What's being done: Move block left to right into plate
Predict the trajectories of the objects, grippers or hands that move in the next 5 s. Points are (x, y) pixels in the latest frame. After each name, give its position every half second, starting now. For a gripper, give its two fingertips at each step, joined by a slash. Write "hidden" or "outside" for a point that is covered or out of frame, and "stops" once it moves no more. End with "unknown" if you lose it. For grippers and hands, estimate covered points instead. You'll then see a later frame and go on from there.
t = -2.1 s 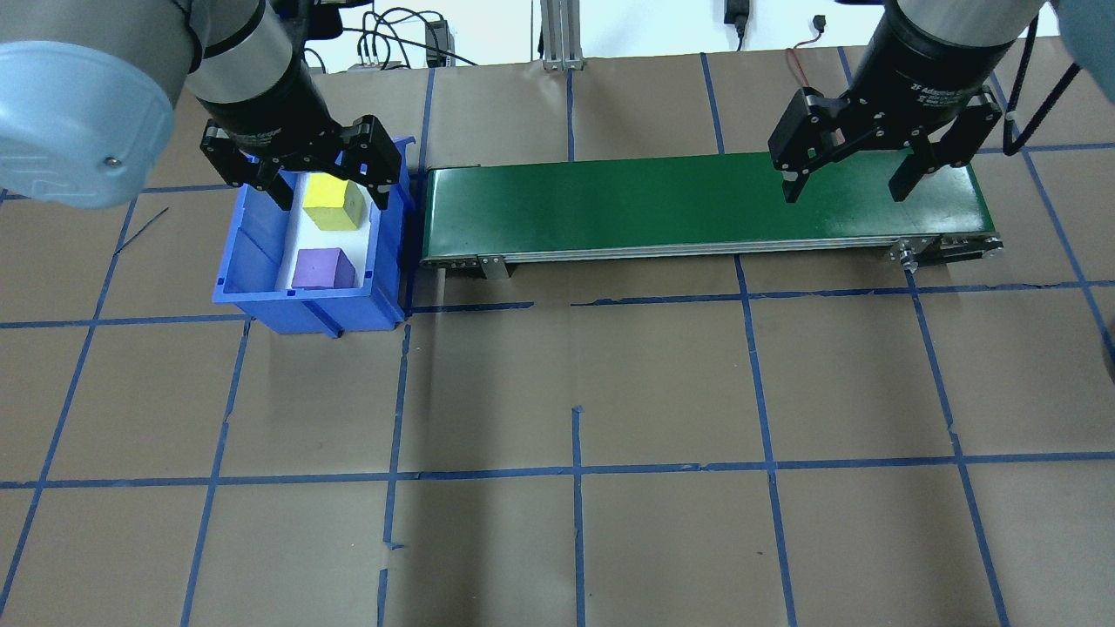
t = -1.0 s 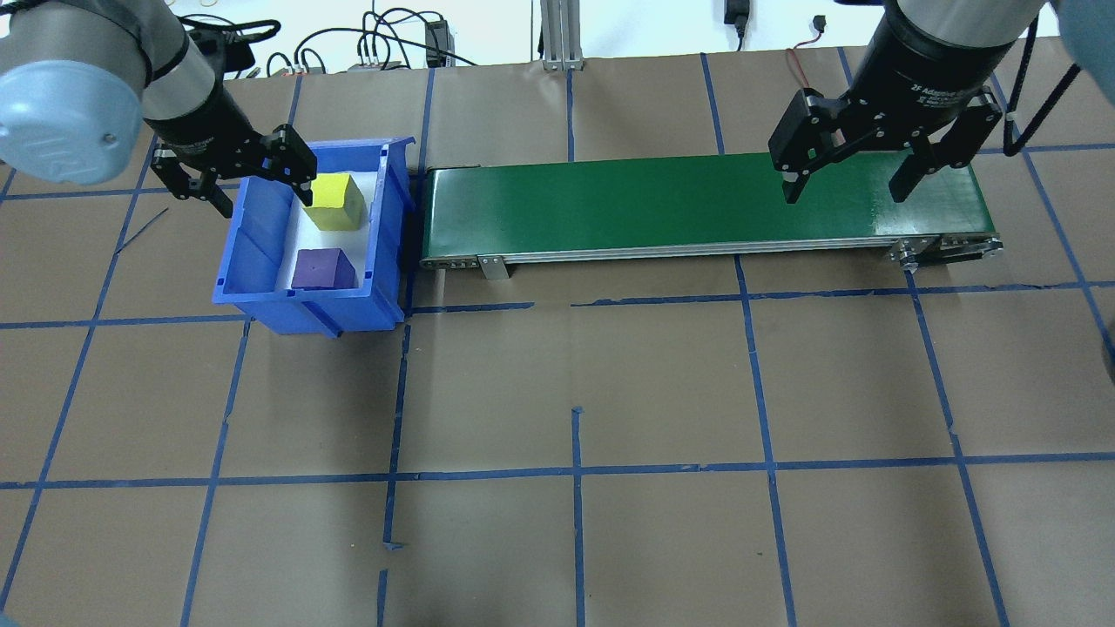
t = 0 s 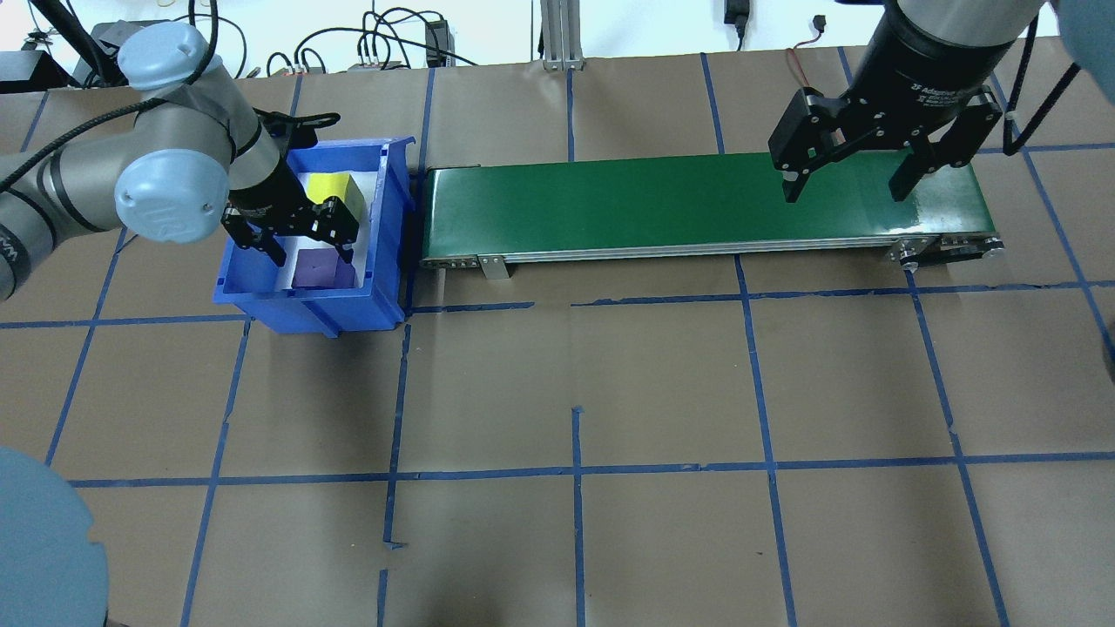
purple block: (322, 272) (322, 272) (322, 270) (313, 228) (330, 172) (442, 190) (478, 204) (497, 204) (519, 203) (542, 202) (565, 202)
robot's left gripper: (285, 262)/(348, 259) (299, 282)/(355, 280) (328, 282)/(335, 282) (300, 219)/(307, 219) (329, 172)/(338, 171) (442, 191)/(454, 188) (445, 205)/(508, 193) (429, 171)/(496, 160) (322, 134)/(391, 123) (290, 158)/(357, 152) (293, 172)/(354, 176)
robot's right gripper: (791, 195)/(890, 194) (791, 195)/(890, 194) (794, 194)/(893, 193) (794, 193)/(893, 193) (794, 193)/(893, 193) (795, 193)/(893, 193) (795, 194)/(893, 194) (794, 194)/(893, 194) (799, 190)/(898, 191) (860, 162)/(961, 168) (938, 139)/(1037, 150)

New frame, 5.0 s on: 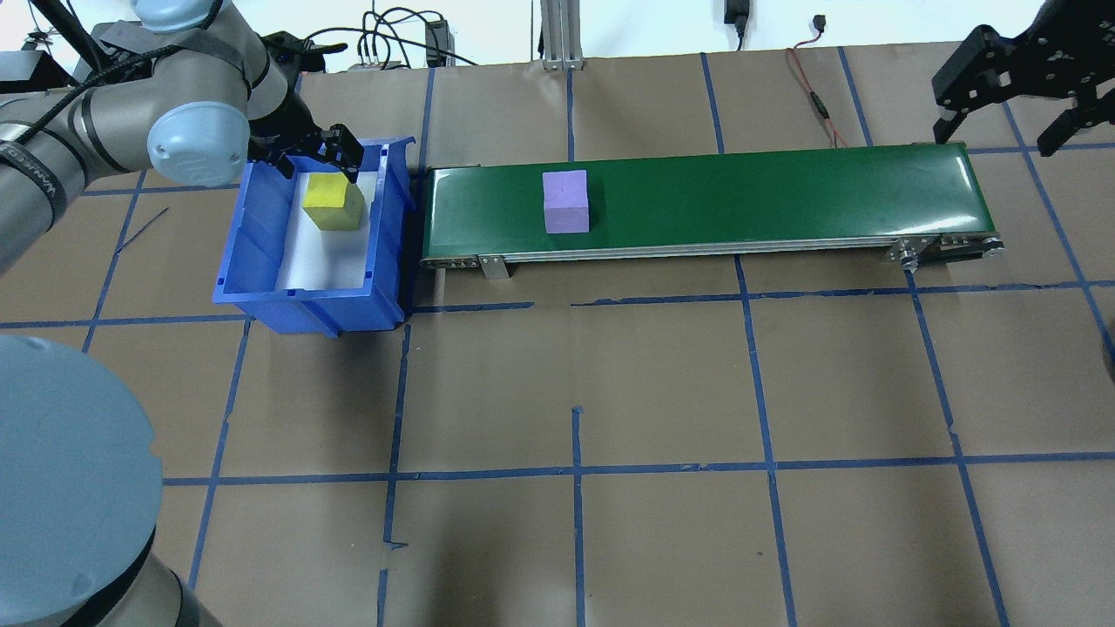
purple block: (566, 202) (589, 200) (610, 200) (634, 198) (656, 197) (680, 196) (702, 195) (727, 194) (750, 193) (775, 192) (799, 191)
yellow block: (334, 200) (334, 200) (327, 184) (323, 141) (388, 124) (432, 173) (460, 195) (486, 200) (508, 199) (532, 198) (556, 196)
robot's left gripper: (294, 173)/(354, 177) (306, 196)/(362, 201) (330, 206)/(349, 207) (297, 132)/(320, 134) (378, 124)/(404, 123) (415, 176)/(458, 170) (426, 189)/(487, 180) (374, 152)/(446, 145) (308, 197)/(393, 187) (276, 221)/(365, 210) (265, 222)/(353, 209)
robot's right gripper: (941, 138)/(1039, 150) (981, 131)/(1071, 144) (978, 126)/(1060, 138) (956, 138)/(1031, 150) (942, 147)/(1013, 160) (939, 149)/(1009, 161) (930, 138)/(997, 152) (923, 135)/(988, 149) (913, 137)/(975, 150) (901, 145)/(961, 159) (894, 147)/(952, 162)

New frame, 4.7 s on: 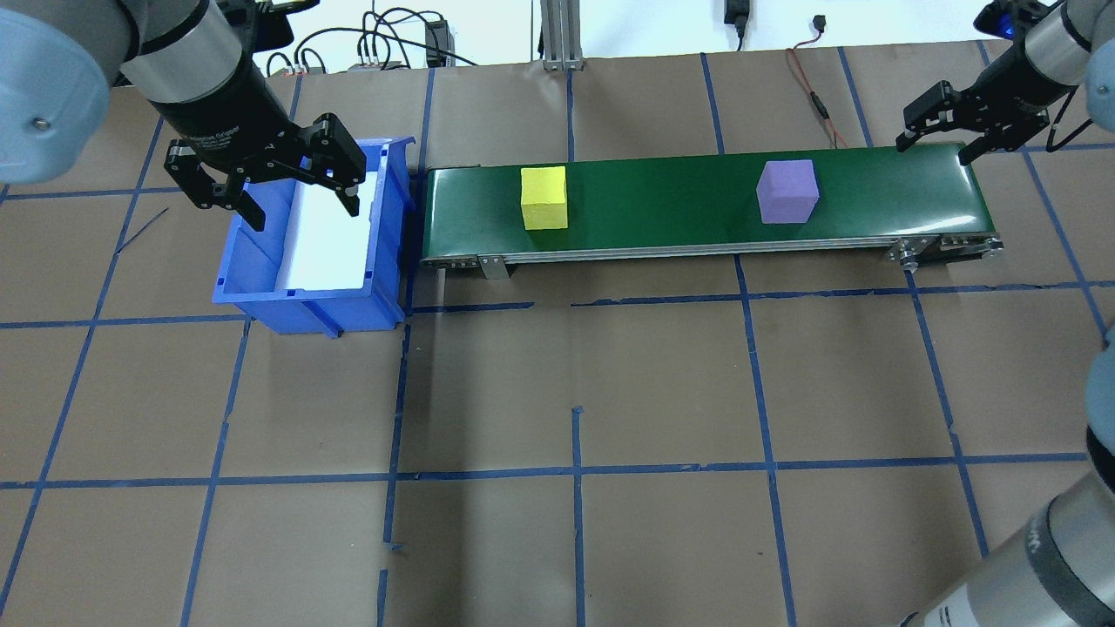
purple block: (788, 192) (810, 191) (834, 189) (858, 187) (881, 186) (907, 185) (998, 163) hidden hidden hidden hidden
yellow block: (544, 197) (566, 196) (589, 195) (613, 194) (637, 193) (662, 192) (685, 190) (708, 190) (733, 189) (758, 186) (782, 185)
robot's right gripper: (899, 147)/(958, 161) (886, 144)/(942, 160) (877, 133)/(930, 151) (870, 135)/(923, 152) (862, 154)/(909, 171) (887, 181)/(905, 185) (977, 153)/(997, 154) outside outside outside outside

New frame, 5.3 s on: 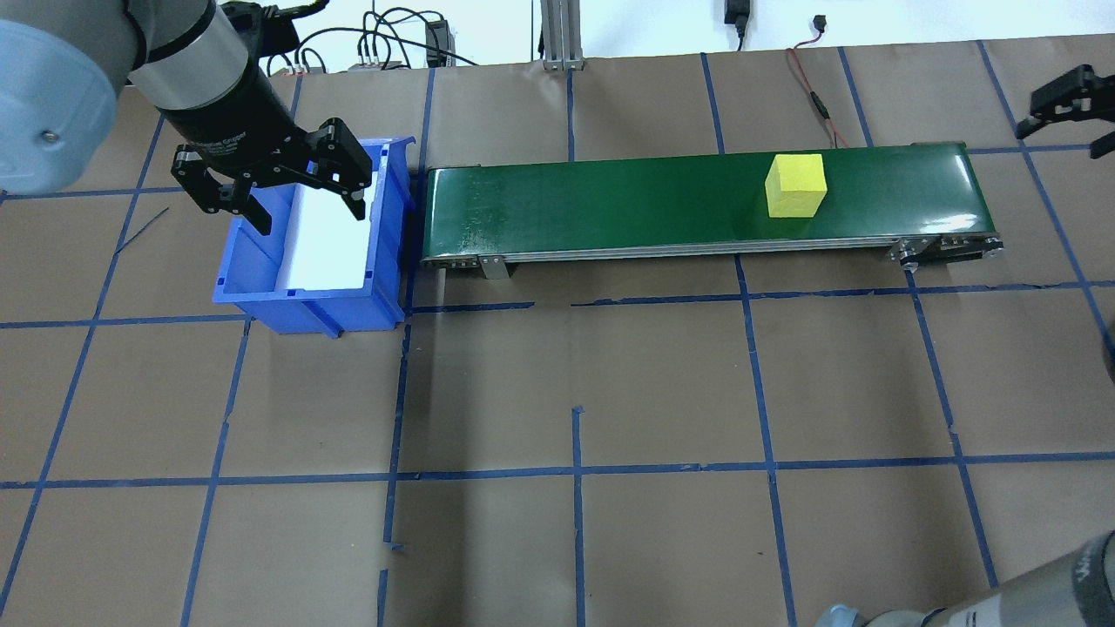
yellow block: (796, 185) (819, 184) (844, 183) (869, 183) (916, 185) hidden hidden hidden hidden hidden hidden
robot's right gripper: (1021, 134)/(1090, 153) (900, 96)/(960, 120) (847, 132)/(903, 155) (839, 160)/(890, 180) (891, 189)/(915, 193) (1046, 223)/(1077, 227) outside outside outside outside outside

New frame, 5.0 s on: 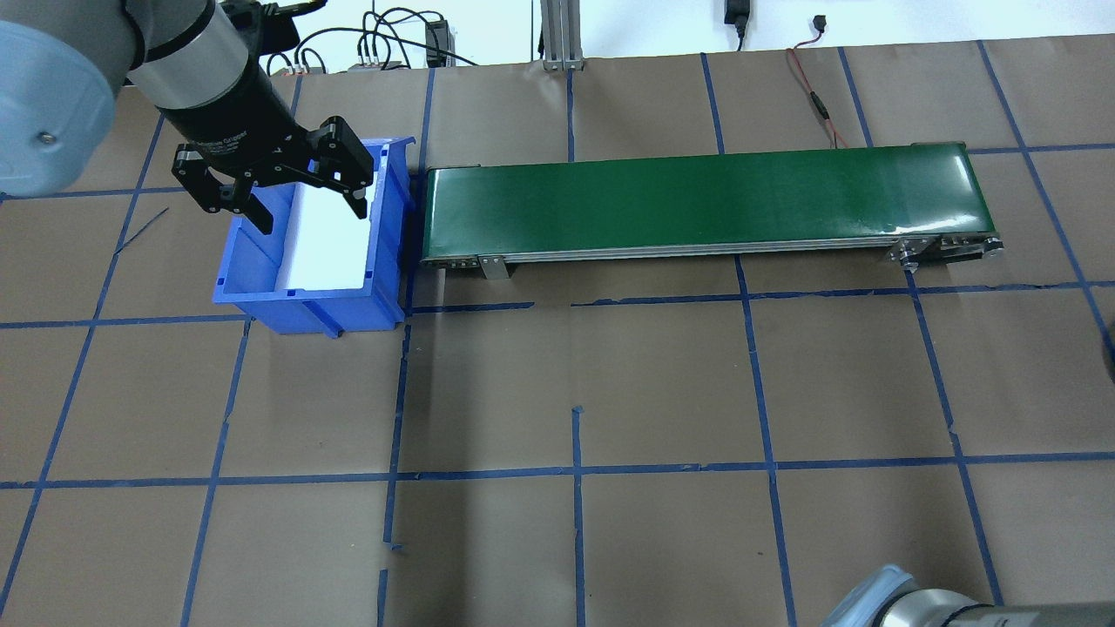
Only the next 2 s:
robot's right gripper: outside (937, 191)/(1031, 203) (786, 216)/(888, 219) (780, 202)/(886, 202) (780, 194)/(885, 190)

